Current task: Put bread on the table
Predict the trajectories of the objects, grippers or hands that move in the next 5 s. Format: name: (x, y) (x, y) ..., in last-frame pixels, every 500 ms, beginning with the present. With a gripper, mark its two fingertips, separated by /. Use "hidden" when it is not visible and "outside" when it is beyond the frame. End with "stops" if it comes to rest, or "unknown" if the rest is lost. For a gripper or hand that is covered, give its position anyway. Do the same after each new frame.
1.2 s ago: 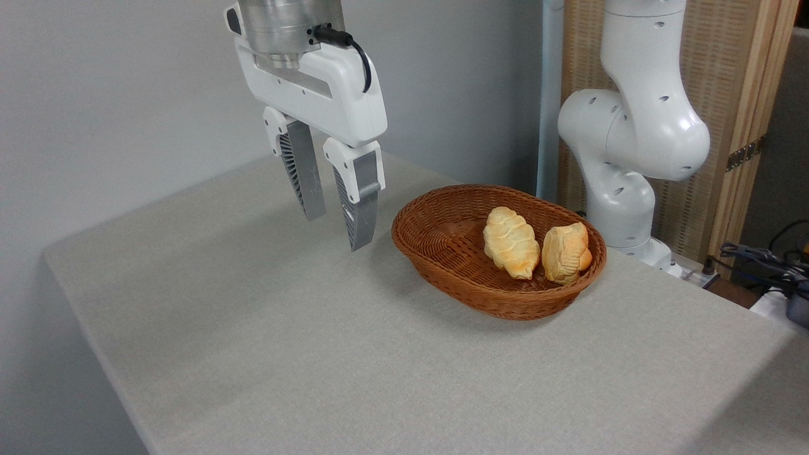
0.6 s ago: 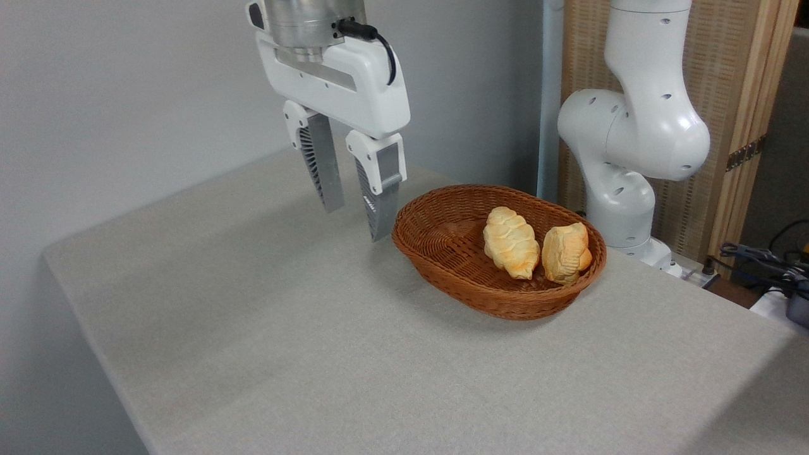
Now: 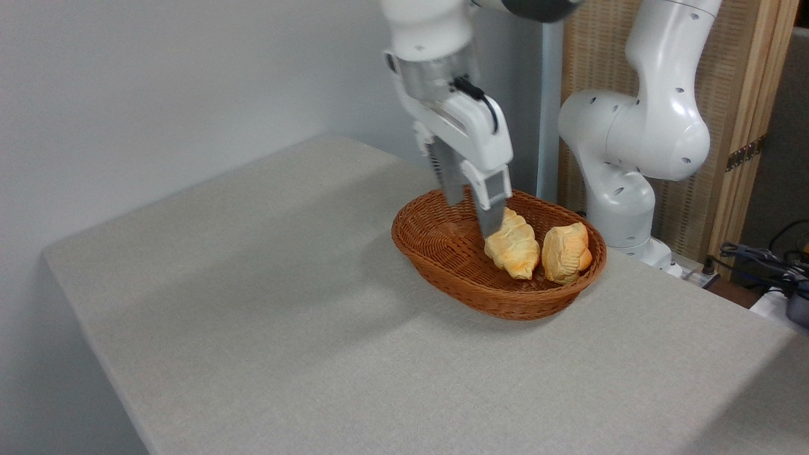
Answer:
round golden bread bun: (566, 253) (566, 253) (565, 253) (564, 254) (564, 254) (564, 253) (507, 236) (387, 249) (341, 282) (319, 298) (301, 310)
white gripper with grey fingers: (455, 203)/(493, 234) (549, 221)/(559, 239) (554, 227)/(561, 248) (559, 234)/(564, 256) (562, 239)/(565, 259) (562, 241)/(564, 252) (500, 224)/(499, 232) (382, 235)/(377, 243) (334, 265)/(328, 278) (301, 277)/(294, 299) (269, 284)/(265, 313)

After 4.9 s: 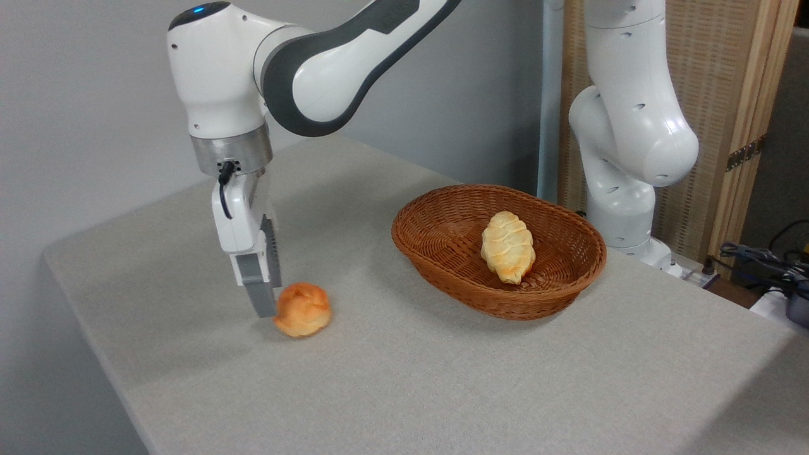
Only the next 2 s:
white gripper with grey fingers: (276, 287)/(267, 316) (260, 263)/(278, 295) (320, 207)/(364, 240) (316, 209)/(362, 242) (311, 212)/(360, 243)

